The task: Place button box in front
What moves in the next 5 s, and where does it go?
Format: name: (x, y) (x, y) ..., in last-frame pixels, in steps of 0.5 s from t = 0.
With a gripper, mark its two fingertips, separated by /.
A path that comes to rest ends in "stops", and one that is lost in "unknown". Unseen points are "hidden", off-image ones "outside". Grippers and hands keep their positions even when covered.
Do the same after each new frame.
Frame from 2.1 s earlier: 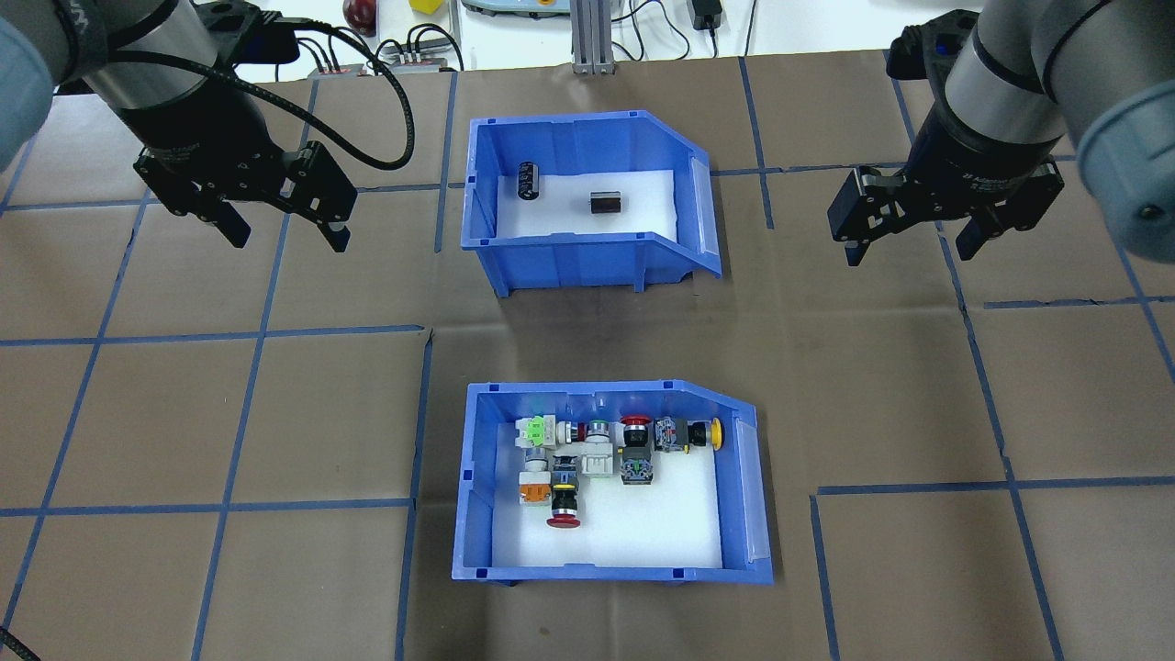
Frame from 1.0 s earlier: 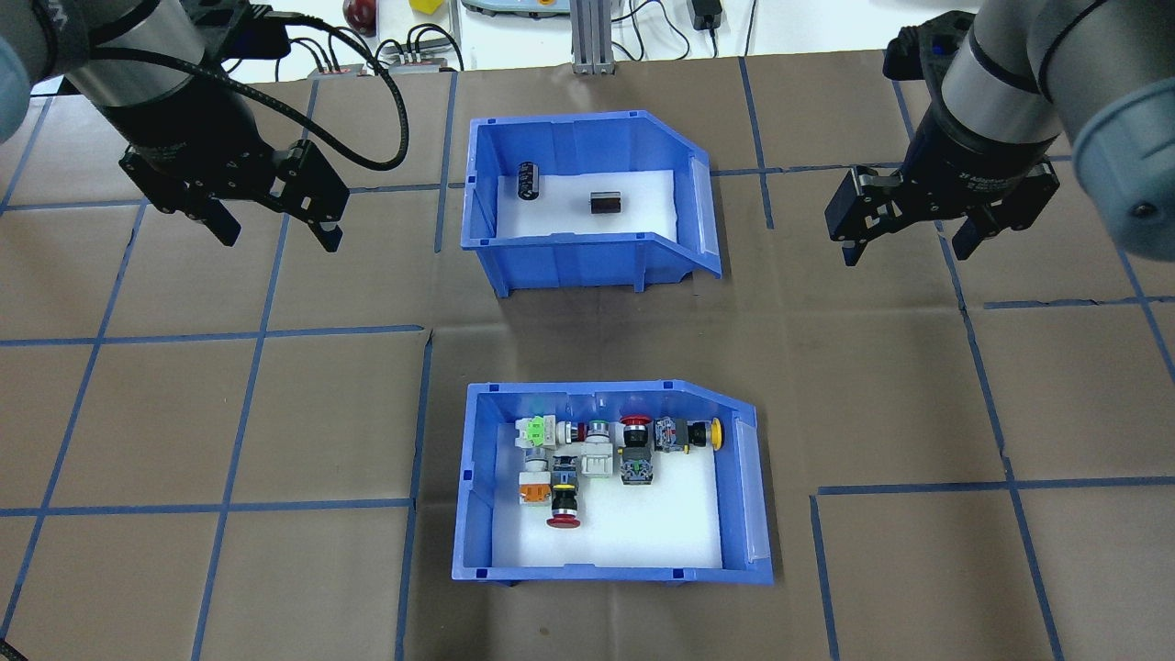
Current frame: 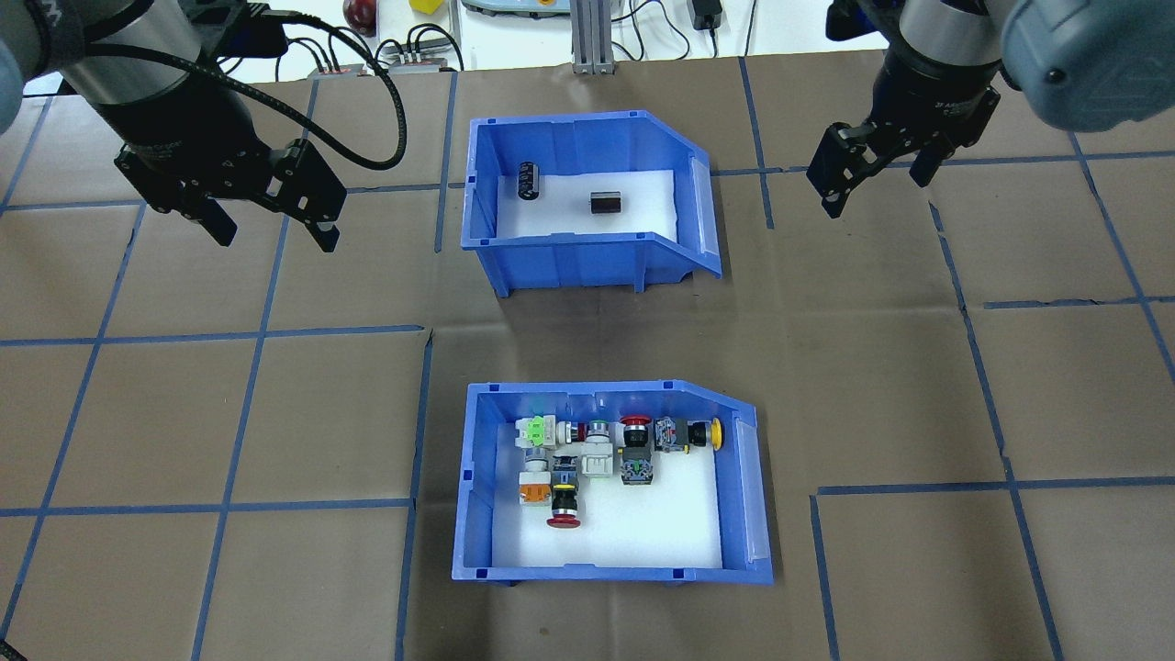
blue bin with black capacitors: (589, 200) (589, 200) (589, 200) (589, 200) (589, 200) (589, 200) (589, 200) (590, 198) (599, 178) (651, 160) (838, 140)
blue bin with push buttons: (611, 483) (611, 483) (611, 483) (611, 483) (611, 483) (611, 483) (611, 483) (611, 483) (611, 483) (611, 480) (609, 459)
robot's left gripper: (234, 236)/(328, 243) (224, 224)/(320, 231) (241, 269)/(341, 247) (320, 425)/(394, 354) (410, 570)/(447, 475) (476, 609)/(497, 511) (519, 615)/(533, 520) (553, 617)/(562, 527) (559, 619)/(568, 540) (577, 574)/(577, 573) (588, 554)/(588, 554)
robot's right gripper: (833, 211)/(914, 181) (809, 210)/(858, 159) (775, 216)/(794, 155) (665, 236)/(671, 172) (573, 263)/(571, 197) (562, 278)/(559, 216) (562, 275)/(561, 246) (568, 264)/(568, 255) (580, 236)/(580, 228) (698, 188)/(698, 181) (846, 194)/(843, 186)

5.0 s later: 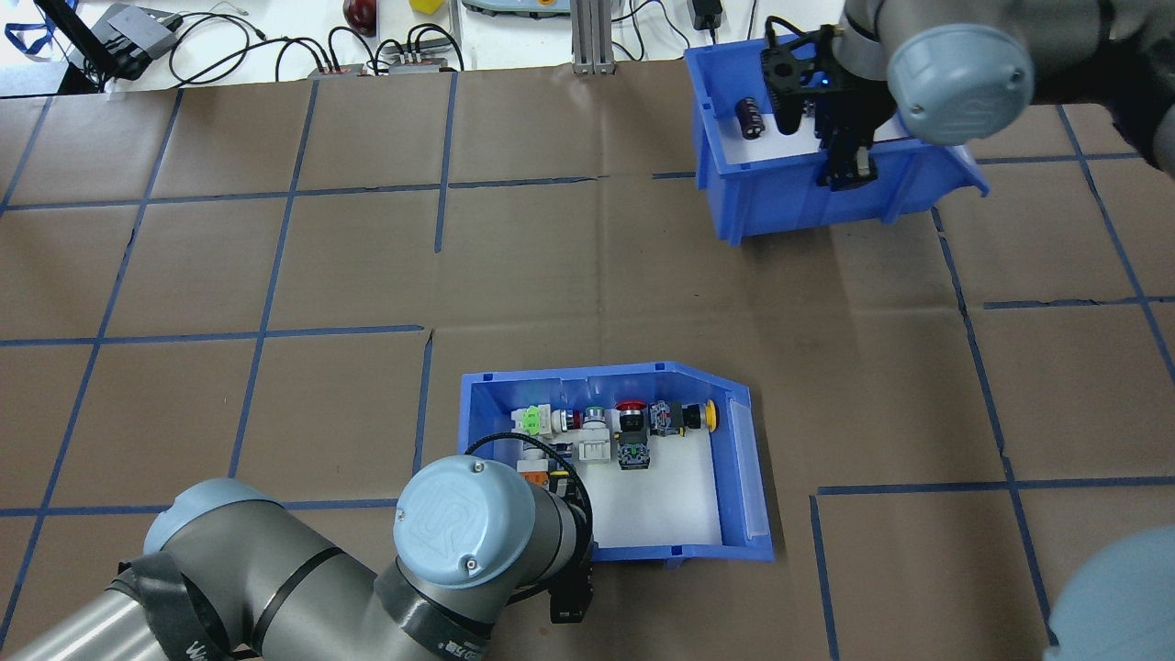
blue bin with black capacitors: (830, 136) (911, 179) (949, 206) (953, 215) (953, 215) (951, 226) (936, 276) (890, 325) (813, 350) (742, 367) (697, 381)
blue bin with push buttons: (611, 465) (581, 397) (539, 284) (579, 187) (597, 168) stops
robot's left gripper: (589, 557)/(589, 557) (547, 481)/(547, 481) (512, 354)/(512, 354) (558, 238)/(558, 238) (583, 240)/(582, 194) (584, 239)/(585, 179) (492, 231)/(530, 166) (313, 235)/(402, 185) (194, 252)/(295, 250) (165, 254)/(265, 260) (157, 260)/(259, 266)
robot's right gripper: (833, 190)/(831, 183) (925, 242)/(921, 234) (961, 270)/(957, 262) (962, 282)/(959, 273) (961, 282)/(958, 273) (964, 290)/(960, 281) (956, 353)/(952, 343) (908, 415)/(906, 404) (819, 446)/(817, 434) (733, 461)/(731, 448) (665, 483)/(664, 470)

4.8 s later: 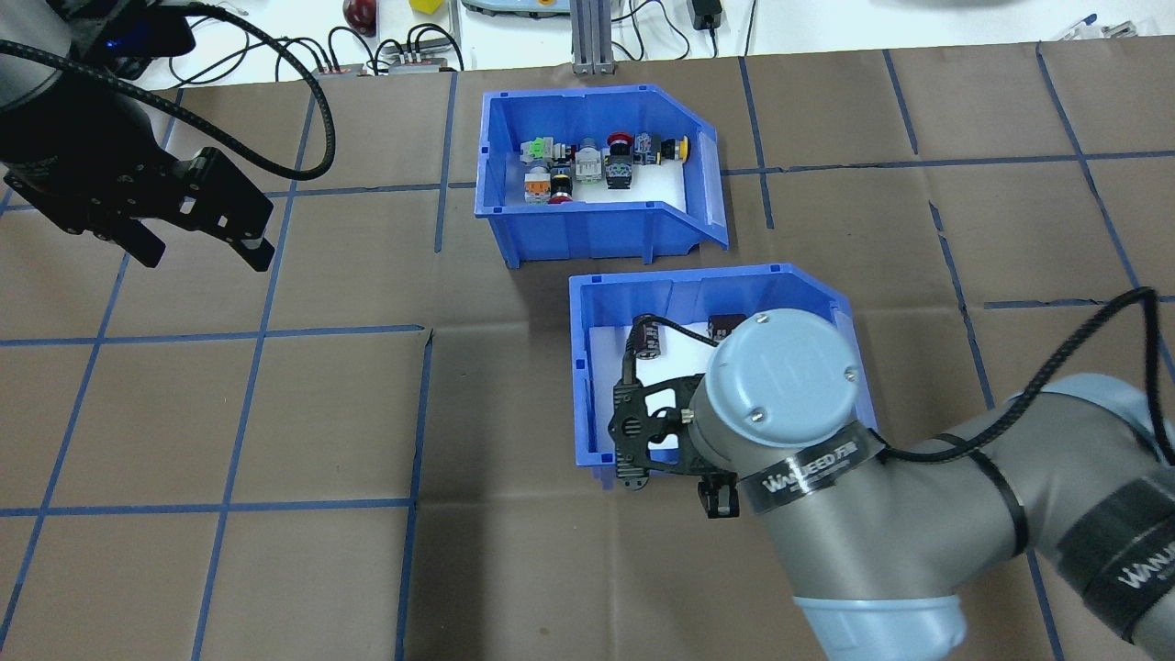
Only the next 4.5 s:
blue bin with black capacitors: (718, 373) (670, 391) stops
robot's right gripper: (683, 475)/(682, 463) (657, 509)/(652, 447) (661, 509)/(655, 429) (673, 477)/(670, 393) (773, 443)/(785, 356) (838, 360)/(878, 283) (830, 262)/(913, 222) (830, 211)/(928, 207) stops

